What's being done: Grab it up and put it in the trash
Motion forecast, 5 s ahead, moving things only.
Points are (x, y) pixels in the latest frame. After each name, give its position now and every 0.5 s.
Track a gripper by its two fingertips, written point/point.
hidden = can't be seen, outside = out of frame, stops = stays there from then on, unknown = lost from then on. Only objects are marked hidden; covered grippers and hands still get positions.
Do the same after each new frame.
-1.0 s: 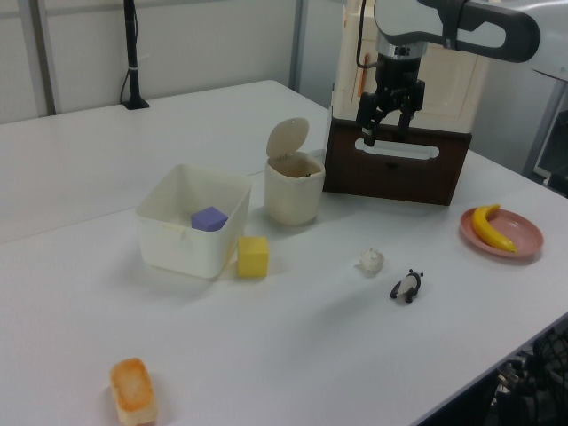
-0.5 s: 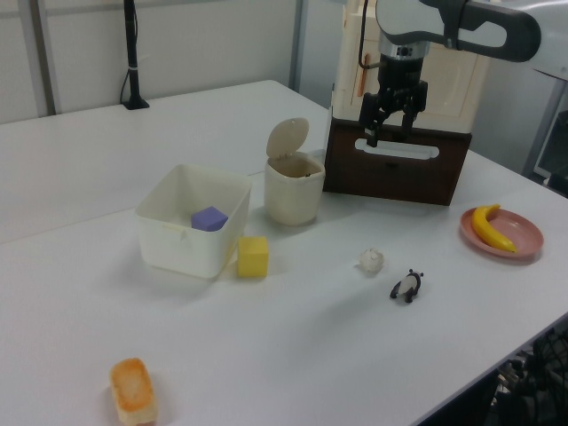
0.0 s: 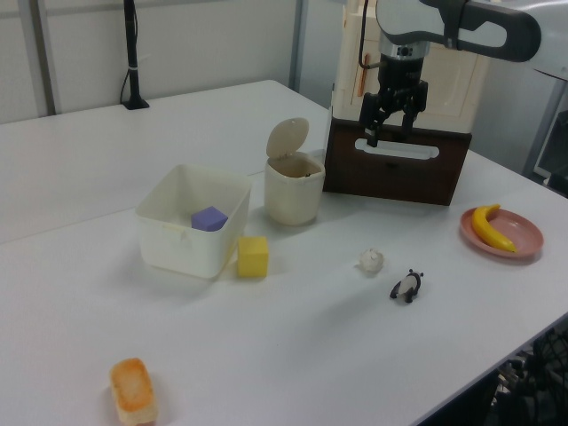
white crumpled paper ball: (371, 261) (371, 261) (371, 261) (372, 262) (376, 269) (383, 276) (377, 273) (380, 272) (373, 259) (358, 217) (337, 163)
gripper: (404, 134)/(373, 145) (418, 144)/(387, 155) (402, 186)/(373, 199) (382, 238)/(355, 253) (370, 260)/(348, 273) (363, 263)/(356, 267) (383, 255)/(357, 270) (391, 268)/(373, 280) (380, 263)/(375, 267) (364, 214)/(360, 217) (341, 164)/(337, 166)

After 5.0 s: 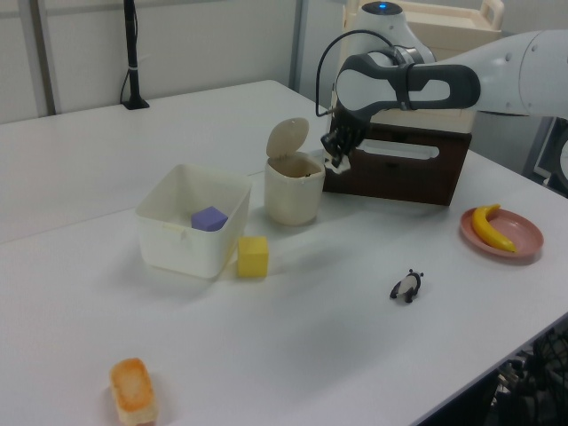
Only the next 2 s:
white crumpled paper ball: (337, 163) (314, 147) (299, 159) hidden hidden
gripper: (342, 165)/(338, 167) (317, 142)/(310, 144) (308, 148)/(294, 153) (326, 148)/(297, 156) (389, 149)/(357, 160)

